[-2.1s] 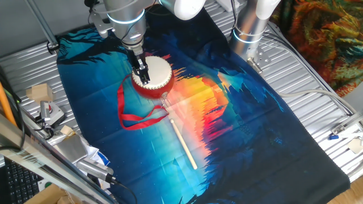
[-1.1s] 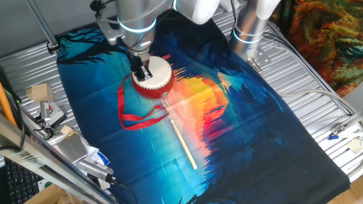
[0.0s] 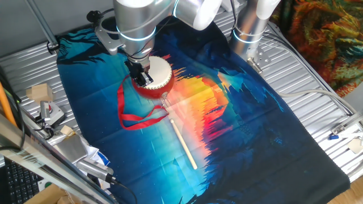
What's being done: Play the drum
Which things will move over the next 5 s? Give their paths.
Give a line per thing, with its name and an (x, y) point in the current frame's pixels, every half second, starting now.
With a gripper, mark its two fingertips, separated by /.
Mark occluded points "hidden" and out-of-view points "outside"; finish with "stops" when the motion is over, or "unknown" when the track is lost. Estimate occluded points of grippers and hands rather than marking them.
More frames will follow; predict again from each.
gripper: (139, 85)/(139, 85) (139, 84)/(139, 84) (138, 85)/(138, 85) (139, 85)/(139, 85) (139, 84)/(139, 84) (139, 85)/(139, 85) (139, 84)/(139, 84) (139, 84)/(139, 84) (140, 87)/(140, 87) (153, 103)/(153, 103) (166, 129)/(166, 129)

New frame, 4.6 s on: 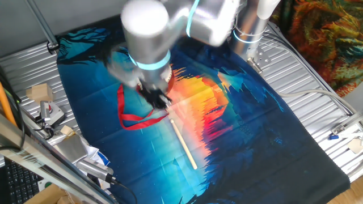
gripper: (156, 108)/(156, 108) (169, 133)/(169, 133) (187, 153)/(187, 153) (203, 150)/(198, 151) (205, 149)/(201, 150) (192, 149)/(187, 150) (187, 153)/(182, 155) (186, 154)/(182, 156) (185, 156)/(181, 158) (185, 157)/(180, 159) (186, 153)/(181, 155)

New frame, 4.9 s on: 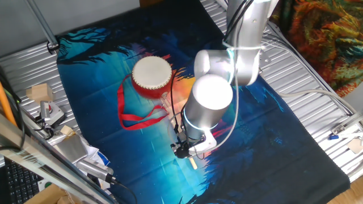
wooden drumstick: (184, 144) (184, 144) (184, 144) (184, 144) (184, 144) (184, 144) (183, 144) (185, 141) (186, 137) (179, 129) (174, 120)
gripper: (186, 152)/(182, 154) (186, 153)/(182, 155) (190, 151)/(185, 153) (192, 152)/(184, 156) (192, 152)/(184, 156) (193, 153)/(185, 157) (190, 155)/(187, 156) (191, 151)/(188, 152) (193, 147)/(190, 148) (186, 140)/(183, 141) (180, 130)/(177, 132)

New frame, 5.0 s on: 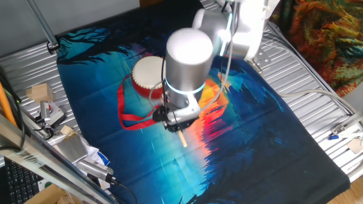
wooden drumstick: (174, 120) (171, 115) (168, 104) (168, 101) (167, 96) (167, 91) (163, 95) (161, 97) (164, 94) stops
gripper: (180, 130)/(177, 132) (177, 127)/(174, 128) (175, 117)/(172, 118) (174, 108)/(171, 109) (172, 107)/(169, 108) (173, 102)/(170, 103) (170, 104)/(168, 105) (164, 114)/(161, 115) (170, 106)/(167, 107) stops

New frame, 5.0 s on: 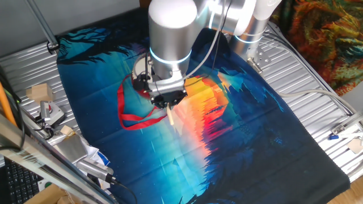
wooden drumstick: (164, 96) (164, 96) (165, 94) (165, 92) (166, 90) (162, 96) (158, 101) (161, 99) stops

